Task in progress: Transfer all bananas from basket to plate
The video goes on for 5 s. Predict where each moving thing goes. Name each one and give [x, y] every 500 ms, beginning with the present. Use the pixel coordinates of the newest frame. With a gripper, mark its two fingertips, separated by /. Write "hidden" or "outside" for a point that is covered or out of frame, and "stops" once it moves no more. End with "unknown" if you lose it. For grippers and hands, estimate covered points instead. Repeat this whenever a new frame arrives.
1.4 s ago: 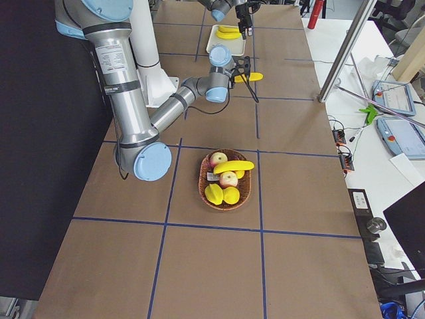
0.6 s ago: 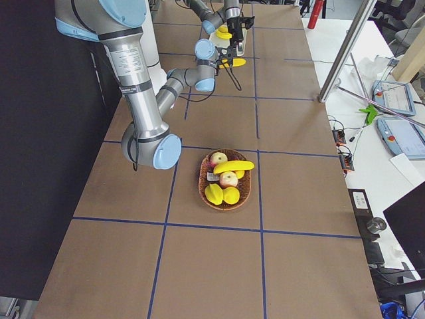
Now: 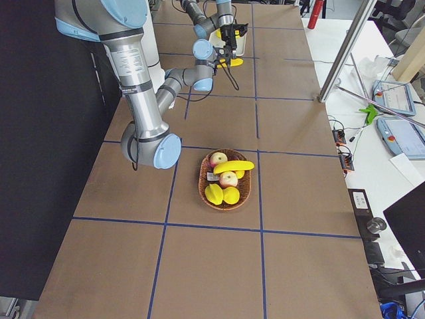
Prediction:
yellow banana: [230, 63] [230, 63] [229, 63] [230, 62] [233, 58] [232, 50] [230, 41] [228, 33] [228, 35] [228, 38] [228, 39]
robot's left gripper: [230, 64]/[235, 60] [229, 67]/[232, 64] [229, 67]/[231, 65] [230, 67]/[232, 65] [236, 63]/[237, 62] [241, 49]/[243, 49] [234, 39]/[234, 40] [231, 37]/[232, 38] [230, 35]/[232, 40] [230, 31]/[233, 35] [233, 29]/[236, 33]
robot's right gripper: [215, 61]/[216, 68] [215, 61]/[215, 67] [215, 61]/[215, 68] [214, 56]/[215, 71] [214, 51]/[215, 68] [227, 54]/[226, 71] [237, 70]/[238, 87] [237, 81]/[239, 97] [238, 87]/[240, 103] [231, 116]/[235, 132] [229, 140]/[233, 156]

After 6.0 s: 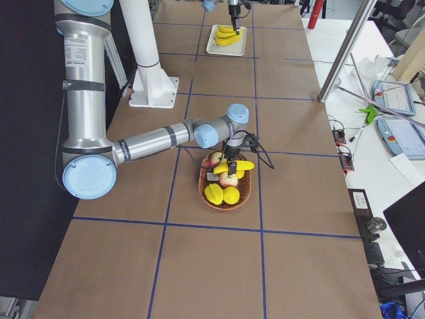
yellow banana: [234, 166] [233, 166] [233, 161] [233, 146] [234, 130] [237, 107] [239, 85] [231, 81] [224, 77] [218, 75] [218, 75]
robot's left gripper: [235, 31]/[238, 35] [236, 31]/[238, 35] [236, 31]/[238, 35] [236, 31]/[238, 35] [236, 32]/[239, 35] [236, 37]/[240, 40] [237, 43]/[242, 43] [229, 52]/[234, 50] [226, 60]/[229, 57] [224, 69]/[227, 66] [221, 76]/[224, 74]
robot's right gripper: [226, 158]/[229, 174] [222, 159]/[226, 174] [222, 165]/[223, 172] [221, 158]/[223, 165] [222, 131]/[223, 139] [234, 91]/[235, 100] [226, 80]/[226, 87] [210, 74]/[211, 81] [206, 70]/[207, 77] stops

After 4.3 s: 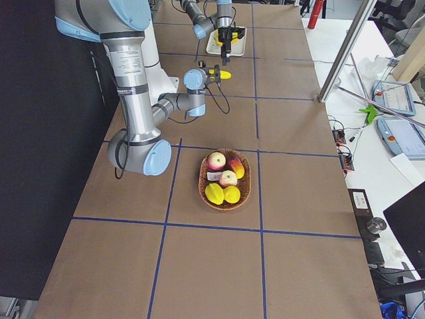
yellow banana: [218, 74] [218, 75] [218, 75] [219, 75] [222, 72] [232, 55] [234, 42] [230, 32] [229, 37] [227, 43] [226, 46]
robot's left gripper: [225, 66]/[228, 63] [222, 74]/[224, 72] [221, 77]/[223, 76] [222, 78]/[223, 78] [226, 76]/[227, 75] [240, 59]/[241, 59] [237, 44]/[238, 46] [233, 40]/[234, 43] [233, 36]/[235, 44] [238, 24]/[239, 32] [245, 3]/[244, 9]
robot's right gripper: [206, 70]/[207, 77] [206, 70]/[207, 77] [206, 70]/[207, 77] [206, 69]/[207, 77] [206, 63]/[208, 80] [220, 60]/[221, 78] [238, 79]/[239, 96] [243, 104]/[248, 120] [246, 118]/[252, 134] [251, 138]/[259, 155] [244, 158]/[250, 180]

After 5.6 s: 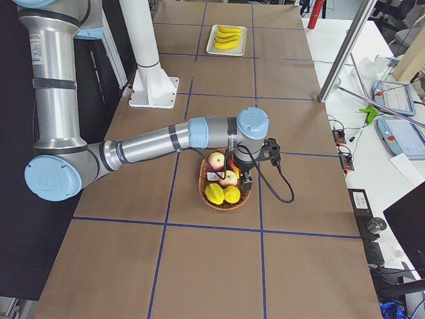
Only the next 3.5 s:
robot's right gripper: [238, 165]/[243, 187] [235, 171]/[239, 193] [233, 177]/[236, 199] [231, 186]/[233, 209] [226, 203]/[228, 228] [226, 209]/[228, 234] [229, 208]/[230, 233] [230, 207]/[231, 232]

